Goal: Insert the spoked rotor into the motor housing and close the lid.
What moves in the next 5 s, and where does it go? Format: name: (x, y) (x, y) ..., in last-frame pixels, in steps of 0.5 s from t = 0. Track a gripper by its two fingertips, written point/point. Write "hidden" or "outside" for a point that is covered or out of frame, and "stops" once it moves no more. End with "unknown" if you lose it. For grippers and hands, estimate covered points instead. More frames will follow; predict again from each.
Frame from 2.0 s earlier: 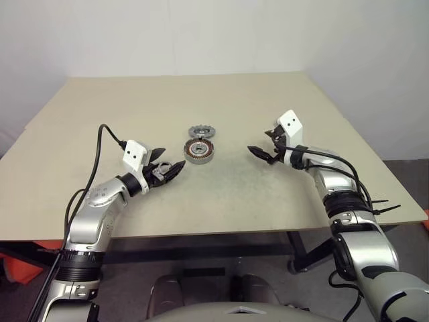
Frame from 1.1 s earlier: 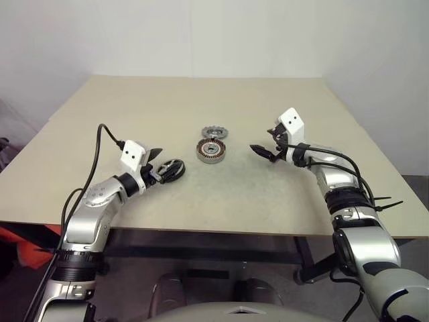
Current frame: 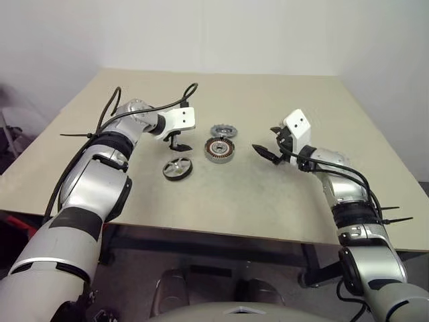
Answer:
motor housing with copper coils: (220, 150) (226, 150) (227, 150) (228, 151) (227, 150) (221, 146) (219, 145) (232, 147) (251, 160) (252, 177) (250, 178)
gray housing lid: (224, 131) (231, 131) (232, 131) (233, 132) (229, 130) (212, 125) (196, 125) hidden (241, 140) (245, 152) (243, 154)
left gripper: (182, 133)/(192, 149) (203, 133)/(212, 150) (212, 145)/(218, 166) (214, 146)/(219, 166) (216, 146)/(217, 162) (215, 144)/(217, 158) (217, 143)/(219, 157) (230, 143)/(230, 158) (247, 154)/(243, 171) (247, 168)/(241, 186) (245, 169)/(239, 187)
right gripper: (252, 145)/(269, 129) (252, 148)/(273, 133) (252, 146)/(274, 131) (254, 143)/(278, 127) (256, 140)/(280, 125) (256, 137)/(280, 122) (256, 135)/(281, 120) (257, 134)/(282, 119) (271, 128)/(296, 118) (275, 127)/(299, 119) (275, 127)/(300, 119)

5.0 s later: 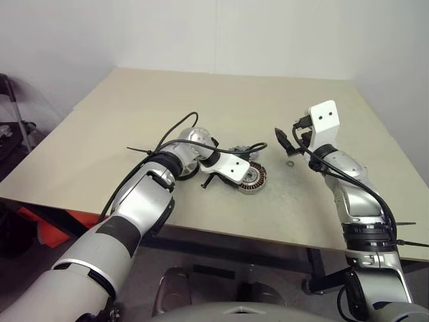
spoked rotor: (185, 168) (185, 168) (185, 168) (185, 168) (185, 168) (178, 170) (172, 172) stops
motor housing with copper coils: (250, 178) (248, 176) (248, 176) (247, 176) (247, 176) (240, 175) (234, 174) stops
gray housing lid: (243, 154) (243, 152) (242, 152) (244, 152) (244, 152) (236, 151) (229, 150) stops
small metal ring: (291, 164) hidden hidden (291, 164) hidden hidden (276, 159) (276, 159) (276, 159) (276, 159) (259, 144)
left gripper: (245, 169)/(239, 187) (242, 167)/(236, 185) (242, 164)/(234, 188) (240, 157)/(231, 174) (227, 123)/(226, 135) (212, 133)/(215, 143) (201, 140)/(207, 148) (198, 140)/(204, 148) (196, 141)/(202, 148) (195, 143)/(202, 150) (195, 155)/(201, 162)
right gripper: (275, 127)/(300, 119) (280, 149)/(304, 134) (280, 160)/(300, 141) (273, 159)/(293, 141) (267, 146)/(288, 131) (273, 154)/(293, 140) (273, 160)/(290, 147) (272, 160)/(285, 147) (270, 160)/(280, 148) (271, 160)/(275, 157) (256, 146)/(259, 142)

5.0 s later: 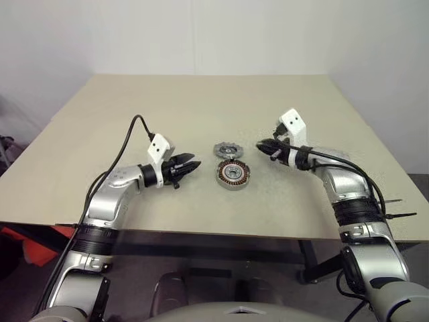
small metal ring: (259, 144) (237, 158) (233, 169) (233, 173) (233, 172) (234, 171) stops
left gripper: (195, 155)/(201, 162) (198, 164)/(204, 171) (199, 166)/(206, 173) (199, 166)/(205, 174) stops
right gripper: (256, 146)/(259, 142) (234, 160)/(237, 156) (230, 171)/(234, 167) (230, 175)/(233, 171) (230, 174)/(233, 170) (231, 172)/(235, 168) (231, 169)/(235, 166) (231, 170)/(235, 166) (230, 171)/(236, 165) (225, 176)/(240, 160) (227, 170)/(240, 154)

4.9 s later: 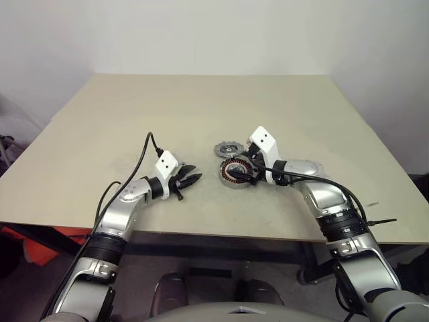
spoked rotor: (172, 171) (172, 171) (172, 171) (172, 171) (172, 171) (174, 172) (171, 174) (170, 172) (180, 172) (186, 173) (188, 173)
left gripper: (196, 166)/(202, 174) (196, 167)/(202, 174) (195, 168)/(201, 174) (194, 168)/(200, 174) (194, 168)/(200, 174) (191, 169)/(198, 176) (179, 169)/(185, 173) (162, 166)/(161, 172) (176, 168)/(174, 174) (173, 162)/(171, 168) (170, 165)/(168, 170)
right gripper: (227, 171)/(241, 154) (228, 167)/(238, 155) (231, 163)/(235, 158) (234, 166)/(237, 163) (233, 162)/(236, 159) (234, 168)/(237, 165) (232, 152)/(235, 150) stops

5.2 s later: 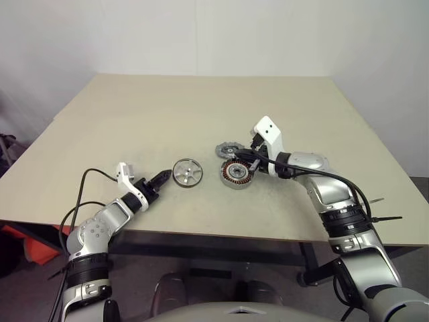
spoked rotor: (188, 173) (188, 172) (192, 167) (199, 157) (228, 151) (238, 165) (242, 167) (243, 169) (242, 171) stops
left gripper: (172, 170)/(170, 174) (177, 170)/(176, 175) (187, 165)/(185, 170) (193, 155)/(191, 161) (220, 147)/(219, 153) (231, 160)/(229, 165) (234, 160)/(232, 166) (235, 161)/(232, 167) (231, 156)/(228, 162) (217, 156)/(215, 160) (207, 164)/(206, 167)
right gripper: (234, 154)/(237, 151) (235, 153)/(237, 150) (237, 151)/(239, 148) (250, 142)/(252, 140) (271, 139)/(273, 136) (273, 143)/(275, 140) (272, 143)/(274, 140) (270, 142)/(272, 140) (267, 142)/(270, 140) (248, 148)/(251, 146) (244, 156)/(246, 152)

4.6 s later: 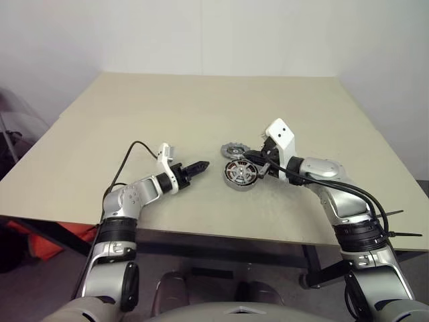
spoked rotor: (241, 172) (239, 172) (238, 172) (236, 172) (235, 172) (233, 171) (232, 171) (230, 170) (230, 165) (228, 160) (219, 158)
motor housing with copper coils: (241, 175) (239, 175) (237, 175) (236, 175) (235, 174) (233, 174) (232, 174) (230, 172) (230, 167) (227, 162) (218, 161)
gray housing lid: (236, 151) (234, 151) (232, 151) (230, 151) (229, 150) (227, 150) (226, 150) (230, 149) (241, 148) (249, 148) hidden
left gripper: (209, 162)/(208, 164) (207, 165)/(205, 168) (205, 167)/(203, 172) (203, 170)/(201, 175) (202, 173)/(200, 177) (201, 173)/(199, 177) (200, 174)/(198, 178) (199, 174)/(197, 178) stops
right gripper: (243, 155)/(245, 152) (244, 157)/(246, 152) (246, 159)/(247, 153) (253, 160)/(252, 152) (269, 160)/(262, 149) (260, 161)/(253, 151) (252, 170)/(244, 160) (248, 176)/(240, 166) (246, 173)/(241, 166) (238, 170)/(236, 163) (224, 171)/(224, 164)

